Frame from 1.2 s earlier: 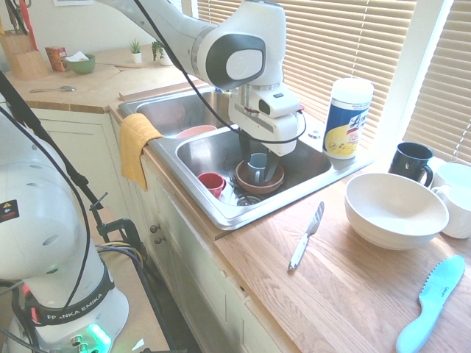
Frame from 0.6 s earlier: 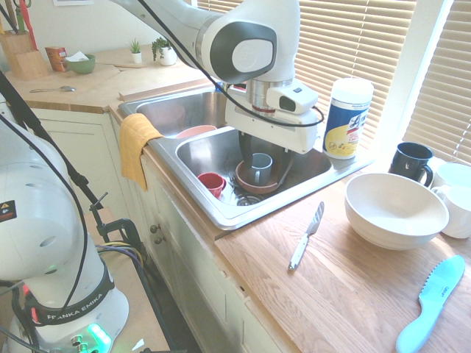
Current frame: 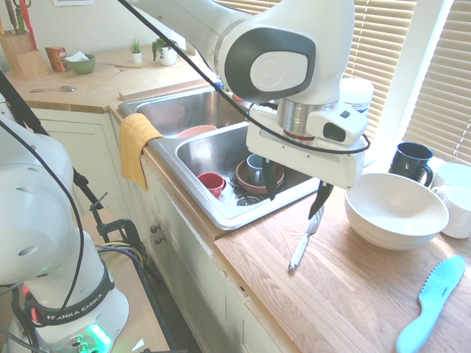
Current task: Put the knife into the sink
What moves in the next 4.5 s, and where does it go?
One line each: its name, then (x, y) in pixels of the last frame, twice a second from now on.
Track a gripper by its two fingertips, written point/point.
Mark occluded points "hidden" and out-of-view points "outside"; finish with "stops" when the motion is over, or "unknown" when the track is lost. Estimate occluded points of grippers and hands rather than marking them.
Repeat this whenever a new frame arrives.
silver table knife: (307, 236) (307, 236) (307, 236) (307, 236) (308, 234) (305, 219) (287, 171) (271, 168) (260, 190) hidden
robot gripper: (272, 199)/(310, 219) (278, 216)/(311, 235) (285, 233)/(312, 250) (292, 248)/(312, 261) (296, 249)/(306, 255) (289, 229)/(297, 235) (269, 177)/(275, 183) (252, 175)/(256, 180) (240, 195)/(245, 200) (240, 209)/(244, 214)

